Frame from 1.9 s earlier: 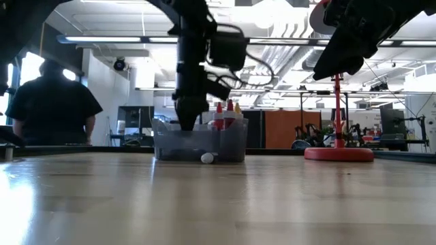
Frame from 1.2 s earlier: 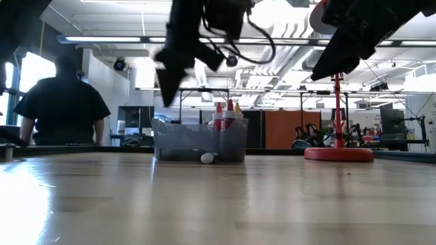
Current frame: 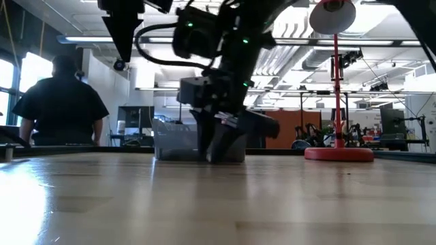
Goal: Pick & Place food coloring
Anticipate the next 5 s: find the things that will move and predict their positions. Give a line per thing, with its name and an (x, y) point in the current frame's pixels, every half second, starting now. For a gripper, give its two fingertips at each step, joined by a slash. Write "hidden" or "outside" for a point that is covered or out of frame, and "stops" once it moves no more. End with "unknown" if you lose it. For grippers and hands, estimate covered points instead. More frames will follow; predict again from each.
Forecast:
small white-capped food coloring bottle: (208, 158) (205, 158) (211, 158) (212, 145) (199, 120) (195, 125) hidden hidden hidden hidden hidden
robot's left gripper: (128, 59)/(128, 62) (123, 66)/(122, 70) (121, 67)/(121, 71) (121, 67)/(121, 71) (121, 66)/(120, 70) (123, 67)/(121, 71) (122, 62)/(120, 66) (106, 24)/(108, 21) (117, 29)/(110, 16) (109, 46)/(101, 35) (109, 60)/(101, 50)
robot's right gripper: (213, 163)/(202, 155) (219, 163)/(205, 156) (221, 165)/(213, 162) (221, 148)/(215, 145) (206, 117)/(202, 114) (201, 129)/(198, 125) (205, 119)/(200, 112) (262, 34)/(258, 34) outside outside (359, 27)/(347, 34)

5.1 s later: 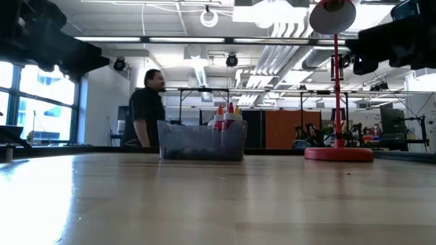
robot's left gripper: (109, 63)/(101, 53) (111, 71)/(103, 65) stops
robot's right gripper: (358, 33)/(346, 39) (354, 46)/(343, 52) stops

